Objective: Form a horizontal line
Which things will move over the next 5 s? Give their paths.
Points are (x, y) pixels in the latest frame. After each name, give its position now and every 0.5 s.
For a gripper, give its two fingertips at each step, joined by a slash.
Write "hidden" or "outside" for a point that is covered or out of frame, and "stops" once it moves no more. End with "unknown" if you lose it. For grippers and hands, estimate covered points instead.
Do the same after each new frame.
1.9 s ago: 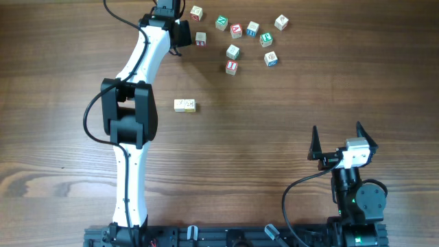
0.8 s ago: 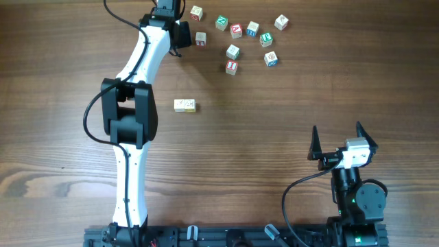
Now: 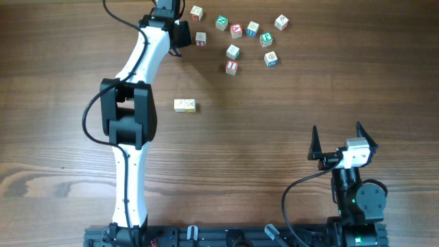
blue and white letter block: hidden (147, 86) (155, 98) (163, 106) (164, 105) (164, 106) (164, 106) (164, 106) (167, 106) (170, 105) (170, 105)
robot's left gripper: (175, 39)/(183, 37) (136, 61)/(147, 59) (154, 99)/(163, 97) (159, 102)/(168, 100) (157, 103)/(171, 101) (153, 94)/(156, 94) (160, 97)/(161, 96) (154, 97)/(154, 97) (158, 105)/(158, 105) (163, 101)/(163, 101) (168, 83)/(168, 83)

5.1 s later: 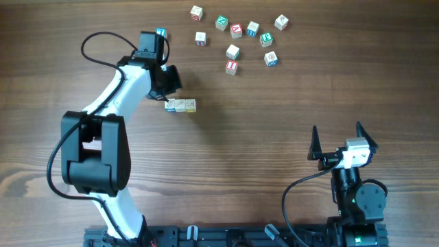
robot's left gripper: (172, 87)/(172, 87) (172, 91)/(173, 91) (171, 95)/(171, 95) (171, 97)/(171, 97) (151, 71)/(153, 70) (82, 90)/(106, 71) stops
robot's right gripper: (315, 127)/(355, 122) (315, 127)/(355, 122) (315, 127)/(355, 122) (315, 127)/(355, 122) (315, 127)/(355, 122) (315, 127)/(355, 122) (315, 127)/(355, 122) (315, 127)/(355, 122) (307, 129)/(346, 120) (329, 36)/(380, 22) outside

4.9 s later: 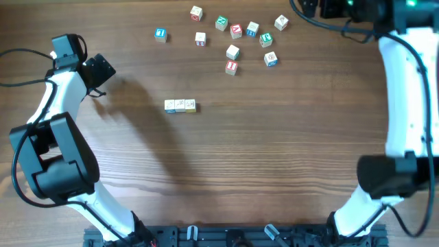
white block with green side: (233, 52) (233, 52) (233, 52) hidden hidden hidden hidden (217, 104) hidden hidden (208, 106)
robot's right gripper: outside (250, 23)/(257, 23) (227, 47)/(241, 50) (230, 49)/(244, 51) (231, 47)/(244, 49) (235, 44)/(243, 44) (243, 36)/(252, 36) (213, 99)/(222, 99) (206, 103)/(214, 103) (207, 100)/(215, 100) (203, 96)/(219, 96)

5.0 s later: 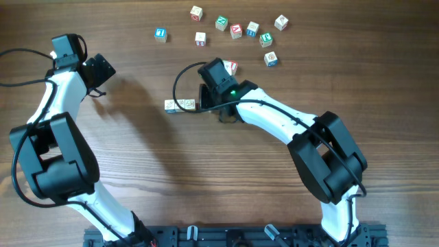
white block with green side: (208, 106) (208, 105) (206, 104) (206, 104) (205, 104) (205, 104) (204, 104) (200, 104) stops
robot's right gripper: (203, 96)/(219, 96) (222, 99)/(222, 99) (216, 101)/(216, 101) (218, 103)/(219, 103) (215, 102)/(216, 102) (212, 102)/(213, 102) (213, 101)/(214, 101) (208, 102)/(209, 102) (210, 93)/(211, 93) (207, 60)/(208, 60) (194, 87)/(194, 87)

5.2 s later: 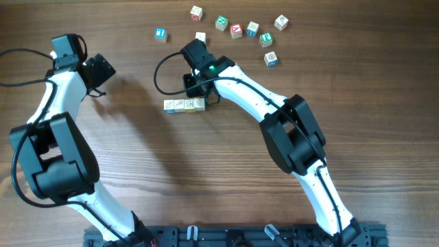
robot's right gripper: (194, 89)/(194, 89) (196, 92)/(197, 92) (196, 93)/(196, 93) (196, 90)/(196, 90) (242, 61)/(259, 63) (239, 63)/(269, 65) (239, 63)/(269, 65) (251, 47)/(252, 47) (247, 3)/(261, 4) (245, 22)/(261, 27) (247, 29)/(261, 34)

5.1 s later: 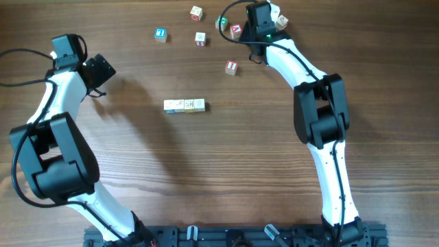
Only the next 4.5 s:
blue and white letter block: hidden hidden (250, 75) (233, 84) (224, 95) (227, 104) (230, 111) (230, 108) (229, 103) (228, 99)
robot's right gripper: (248, 30)/(259, 34) (251, 27)/(258, 30) (249, 41)/(258, 42) (217, 88)/(226, 87) (230, 69)/(238, 68) (238, 89)/(247, 90) (224, 110)/(233, 110) (225, 107)/(234, 106) (225, 103)/(234, 102) (222, 102)/(240, 101)

